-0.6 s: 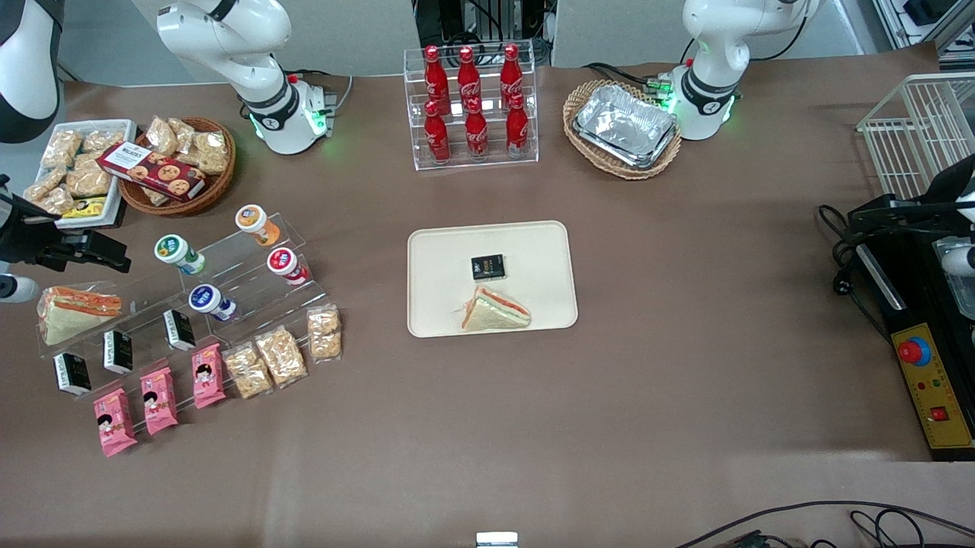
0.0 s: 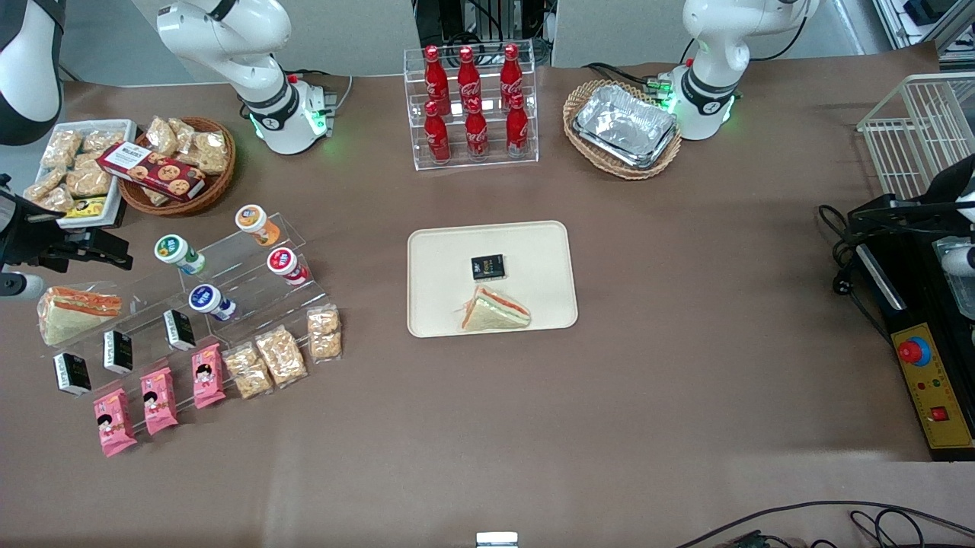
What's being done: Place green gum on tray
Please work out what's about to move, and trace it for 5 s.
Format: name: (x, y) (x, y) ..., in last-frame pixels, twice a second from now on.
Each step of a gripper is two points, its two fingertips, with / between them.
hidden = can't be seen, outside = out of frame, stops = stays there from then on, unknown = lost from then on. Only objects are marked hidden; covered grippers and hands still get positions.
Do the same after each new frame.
green gum bottle: (178, 254) (178, 254) (178, 254) (178, 254) (178, 254) (178, 254) (178, 254) (178, 254) (186, 252) (237, 240) (288, 227)
gripper: (71, 266)/(129, 264) (75, 237)/(130, 231) (89, 206)/(142, 200) (90, 223)/(140, 218) (128, 243)/(173, 239) (145, 253)/(188, 249) (152, 255)/(195, 251) (165, 257)/(195, 253) (163, 258)/(190, 255) (110, 230)/(142, 225) (223, 208)/(257, 207)

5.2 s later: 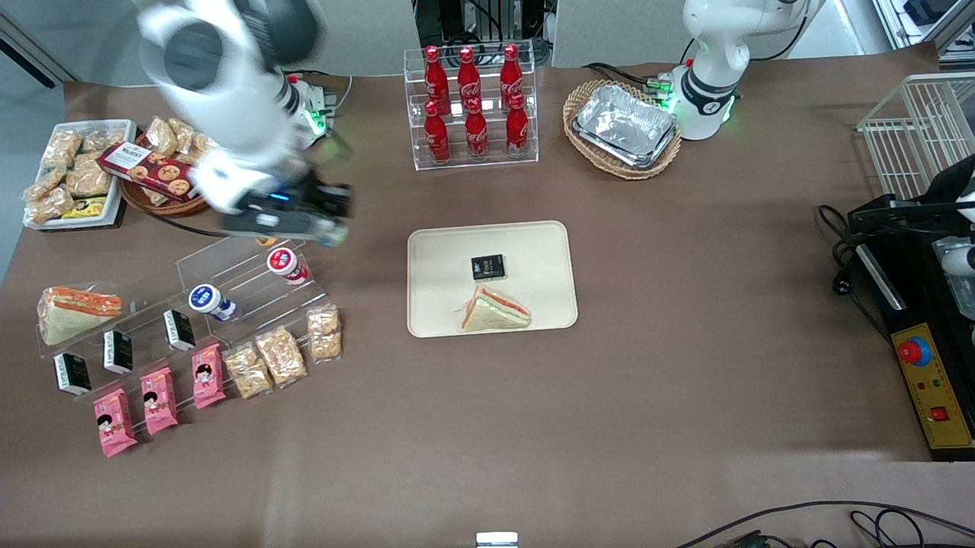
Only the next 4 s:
green gum bottle: (328, 230) hidden hidden (443, 259) stops
gripper: (307, 222)/(340, 223) (403, 267)/(430, 267) (429, 255)/(453, 255) (434, 257)/(459, 257) (427, 255)/(465, 257) (384, 272)/(427, 276) (278, 305)/(331, 307) (96, 319)/(150, 325) (50, 239)/(100, 244)

